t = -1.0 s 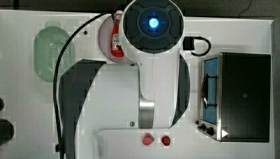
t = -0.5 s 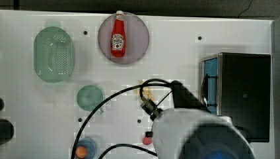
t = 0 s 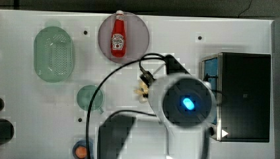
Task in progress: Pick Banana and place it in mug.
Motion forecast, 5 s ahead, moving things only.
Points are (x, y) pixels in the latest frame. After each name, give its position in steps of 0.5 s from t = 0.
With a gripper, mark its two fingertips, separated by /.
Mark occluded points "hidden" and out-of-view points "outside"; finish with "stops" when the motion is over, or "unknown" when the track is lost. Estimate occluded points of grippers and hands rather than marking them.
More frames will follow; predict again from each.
yellow peeled banana: (144, 91) hidden hidden hidden hidden hidden hidden (78, 90) (94, 116) hidden hidden
gripper: (167, 100)/(148, 81) (160, 101)/(142, 92) (151, 95)/(134, 89) (150, 100)/(135, 94) (151, 94)/(144, 91) (154, 91)/(144, 88) (130, 87)/(118, 82) (70, 101)/(60, 96) (94, 118)/(86, 112) (96, 105)/(81, 92) (92, 104)/(74, 88)

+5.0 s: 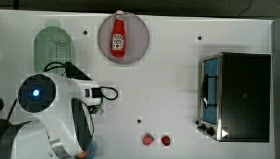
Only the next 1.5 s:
gripper: (94, 103)/(75, 87) (128, 95)/(109, 71) (175, 112)/(159, 84) (167, 113)/(149, 86)

